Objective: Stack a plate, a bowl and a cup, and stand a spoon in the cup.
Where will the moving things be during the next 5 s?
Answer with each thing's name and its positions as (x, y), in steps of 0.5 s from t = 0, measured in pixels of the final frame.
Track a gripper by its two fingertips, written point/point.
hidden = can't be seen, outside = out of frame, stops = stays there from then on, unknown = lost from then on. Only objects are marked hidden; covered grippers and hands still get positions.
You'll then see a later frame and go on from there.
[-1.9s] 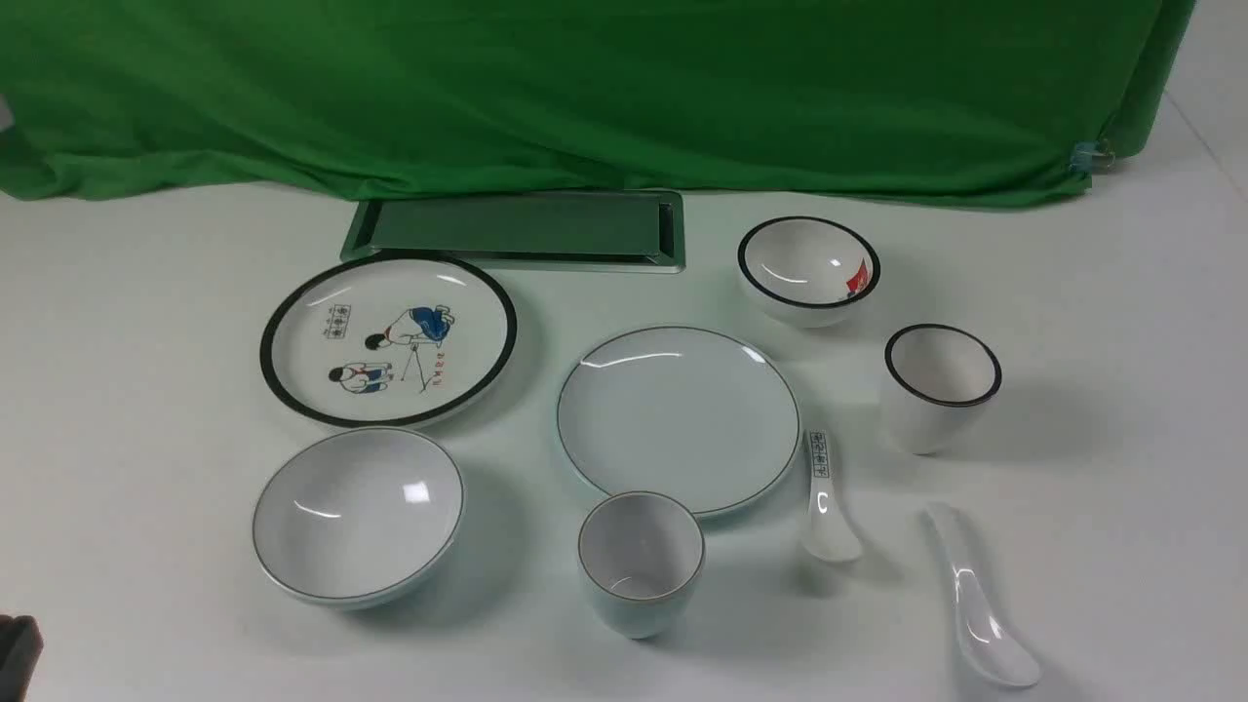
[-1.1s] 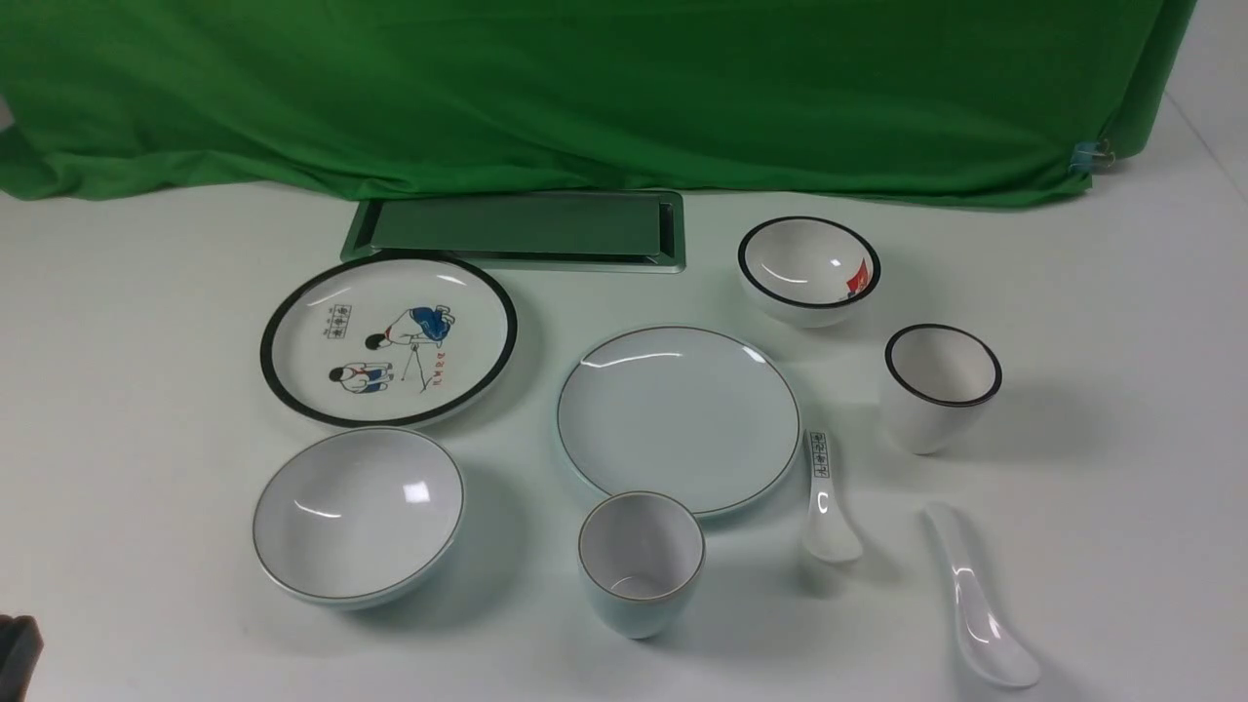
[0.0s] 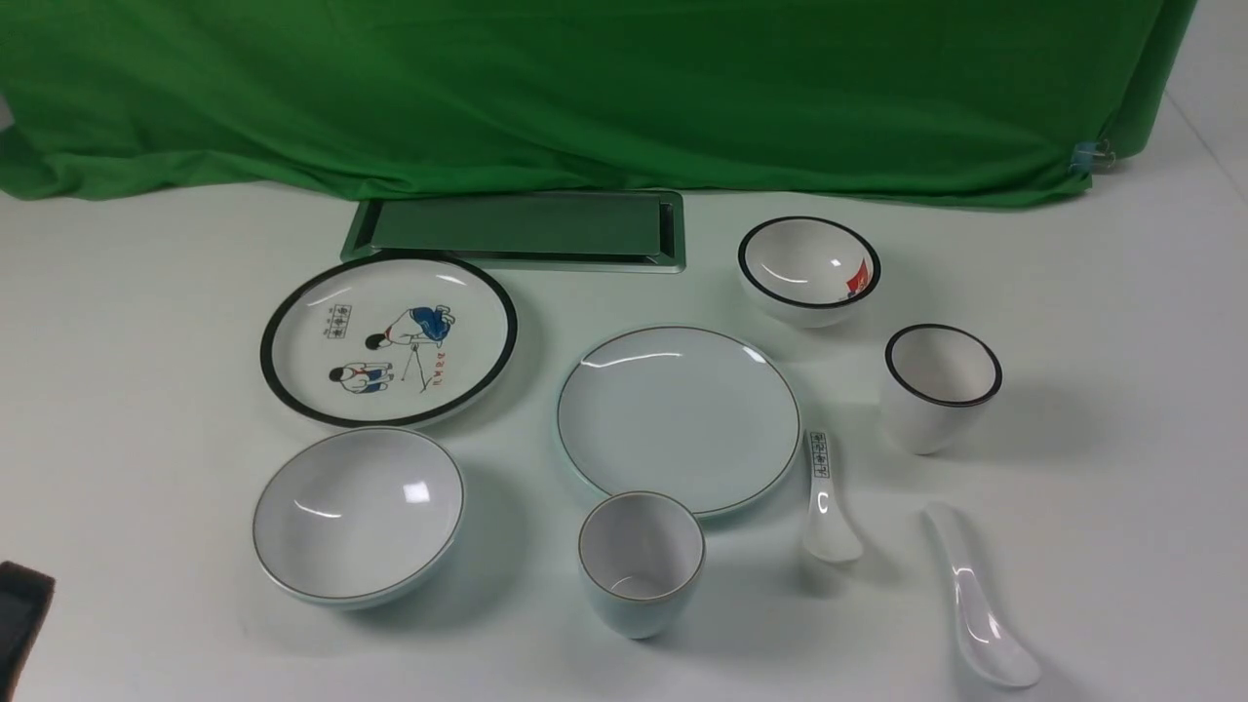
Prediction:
pale blue bowl: (359, 519) (359, 519) (359, 519) (356, 519) (364, 517) (455, 464) (661, 335) (674, 399) stops
pale blue cup: (640, 564) (640, 564) (640, 564) (640, 564) (640, 564) (640, 564) (640, 564) (640, 564) (640, 564) (643, 551) (660, 488)
robot's left gripper: (24, 586)/(25, 585) outside outside (203, 519)/(223, 524) (252, 513)/(309, 520) (323, 457)/(327, 457) (589, 311)/(592, 312) (608, 375)/(616, 377) (542, 281)/(594, 301) (576, 492)/(626, 537) (591, 530)/(616, 552)
robot's right gripper: outside outside outside (1081, 547)/(1083, 546) (1023, 482)/(1026, 480) (1015, 454)/(1020, 450) (1038, 355)/(1047, 349) (1037, 349)/(1048, 341) (1035, 342)/(1048, 332) (1043, 357)/(1059, 343) (1042, 363)/(1063, 345)

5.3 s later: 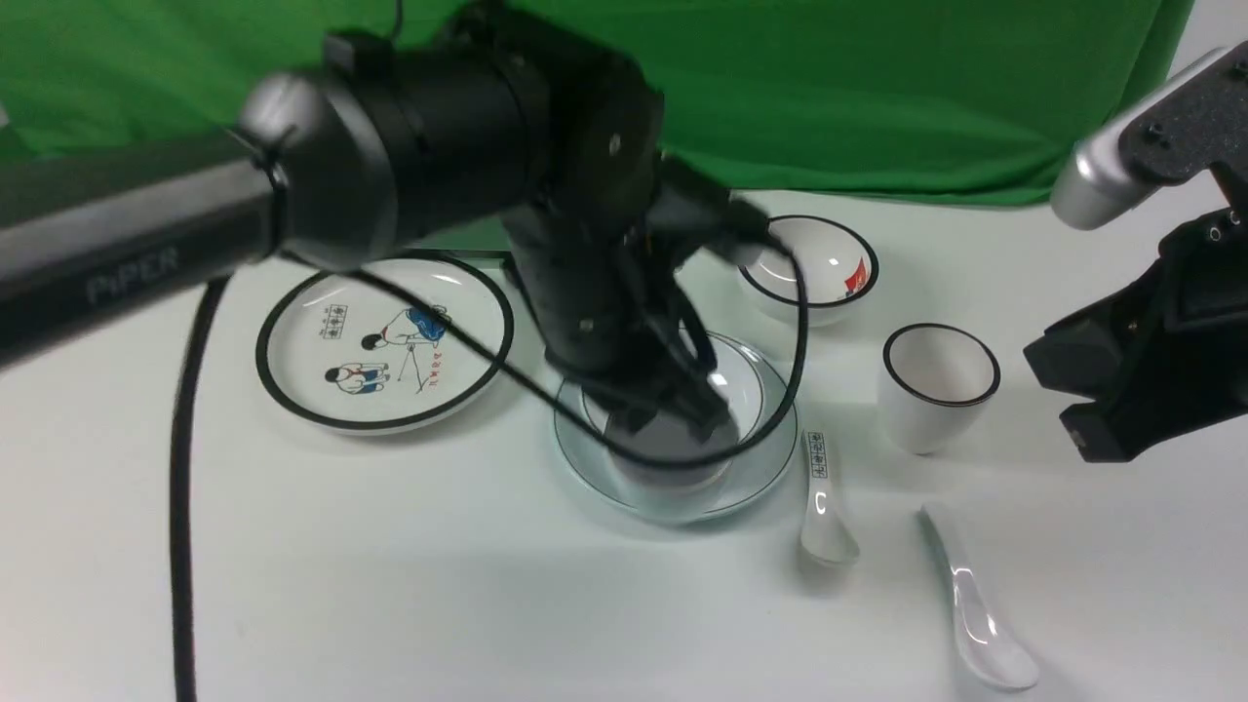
pale blue cup: (671, 450) (694, 354) (679, 386) stops
plain white spoon: (979, 603) (979, 603) (979, 603) (977, 605) (976, 607) (947, 473) (811, 260) (667, 269) (661, 313) (659, 330) (659, 331)
robot's left gripper: (632, 421)/(636, 424) (626, 341)/(629, 343) (631, 353)/(646, 362) (546, 48)/(607, 83) (408, 288)/(408, 288) (411, 337)/(411, 337) (438, 282)/(438, 282) (411, 333)/(412, 334) (361, 379)/(361, 379) (143, 556)/(144, 557) (27, 583)/(27, 584)
robot's right gripper: (1041, 358)/(1062, 341) (1041, 357)/(1062, 339) (1009, 400)/(1044, 372) (974, 506)/(1052, 462) (898, 580)/(967, 549) (924, 532)/(945, 522) (752, 123)/(777, 116) (634, 233)/(655, 222) (643, 243)/(679, 224) (881, 157)/(885, 155) (1193, 304)/(1201, 298)

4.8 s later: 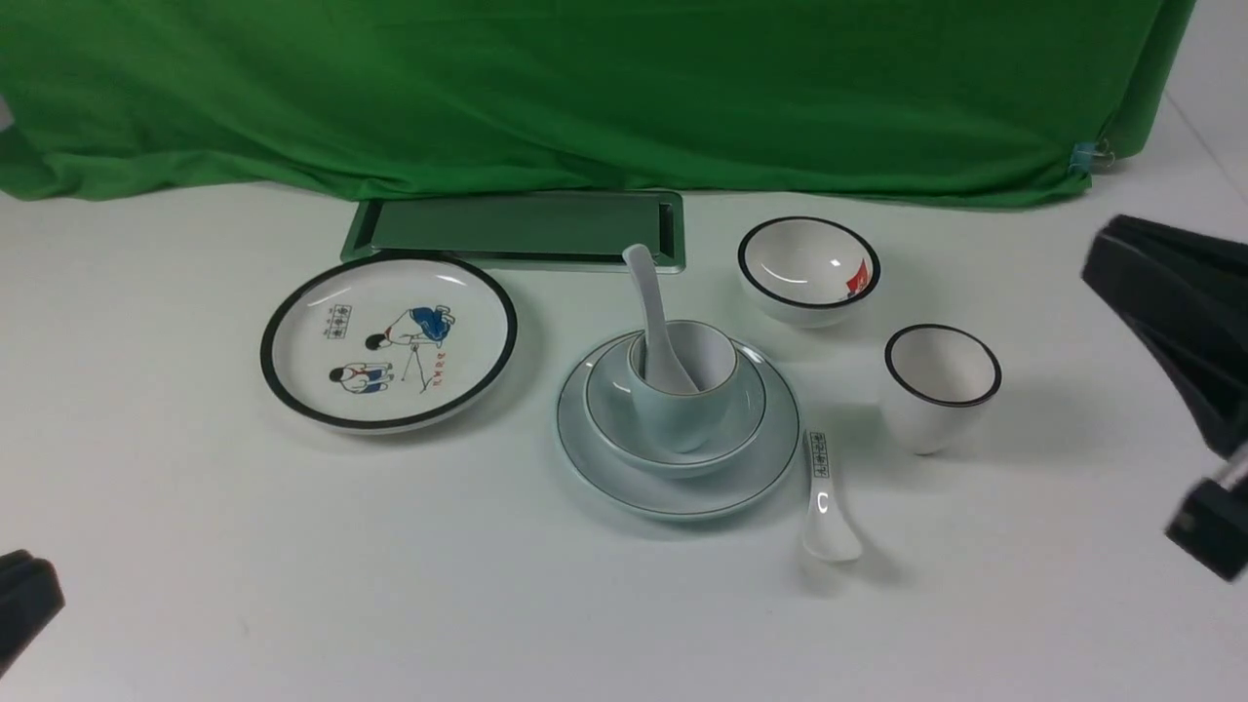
robot's left gripper: (30, 583)/(31, 583) (27, 583)/(27, 584) (27, 583)/(28, 584) (28, 585)/(29, 586) (28, 586)/(29, 587) (28, 587)/(30, 588) (33, 580)/(34, 580) outside (31, 640)/(32, 640) stops
robot's right gripper: (1112, 250)/(1116, 247) (1208, 320)/(1223, 309) (1221, 376)/(1224, 374) outside outside outside outside outside outside stops

